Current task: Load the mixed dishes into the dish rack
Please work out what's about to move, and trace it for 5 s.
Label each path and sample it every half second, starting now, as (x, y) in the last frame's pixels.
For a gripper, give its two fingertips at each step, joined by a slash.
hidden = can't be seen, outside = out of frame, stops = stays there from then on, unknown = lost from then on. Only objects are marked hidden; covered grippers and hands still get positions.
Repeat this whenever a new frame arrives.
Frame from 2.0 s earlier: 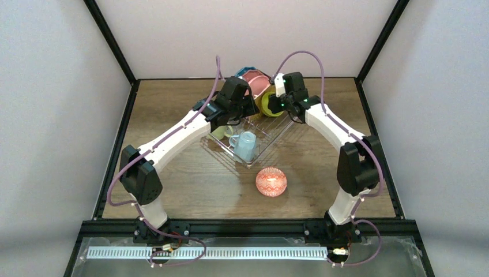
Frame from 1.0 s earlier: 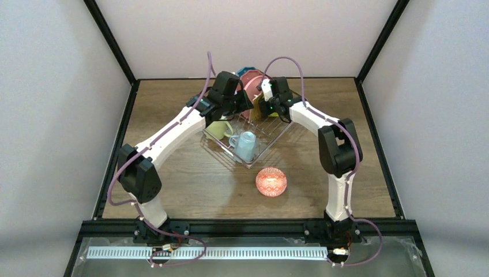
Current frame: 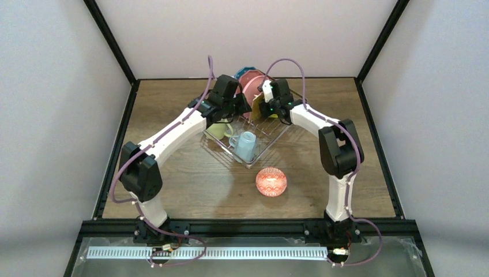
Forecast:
lime green bowl: (271, 107) (270, 107) (269, 106) (268, 106) (267, 106) (266, 106) (265, 105) (264, 105) stops
left gripper: (251, 109)/(248, 112) (252, 108)/(249, 111) (252, 106)/(249, 110) (252, 105)/(250, 108) (252, 103)/(250, 107) (252, 102)/(251, 105) (252, 100)/(251, 104) (253, 98)/(252, 103) (253, 97)/(252, 101) stops
right gripper: (260, 112)/(264, 116) (260, 111)/(264, 115) (260, 110)/(264, 114) (261, 109)/(264, 113) (261, 108)/(264, 112) (261, 107)/(264, 111) (262, 106)/(264, 110) (262, 105)/(264, 109) stops

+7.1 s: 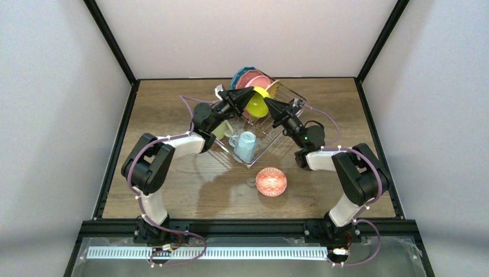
lime green bowl: (258, 103) (241, 119) stops
left gripper: (254, 87)/(255, 93) (255, 89)/(258, 93) (242, 97)/(241, 101) (233, 100)/(230, 105) (228, 101)/(223, 107) (227, 102)/(221, 106) (228, 101)/(222, 105) (230, 102)/(223, 106) (233, 107)/(226, 111) (237, 113)/(230, 116) (236, 114)/(230, 117)
right gripper: (264, 97)/(265, 101) (270, 99)/(269, 102) (264, 96)/(265, 99) (268, 100)/(269, 103) (274, 104)/(276, 108) (273, 100)/(275, 104) (269, 93)/(271, 98) (267, 90)/(268, 93) stops

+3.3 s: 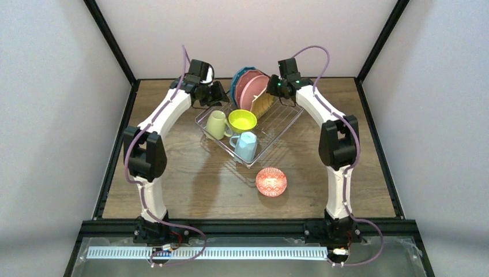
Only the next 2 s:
left gripper: (229, 101)/(222, 105) (231, 104)/(224, 108) (237, 112)/(229, 115) stops

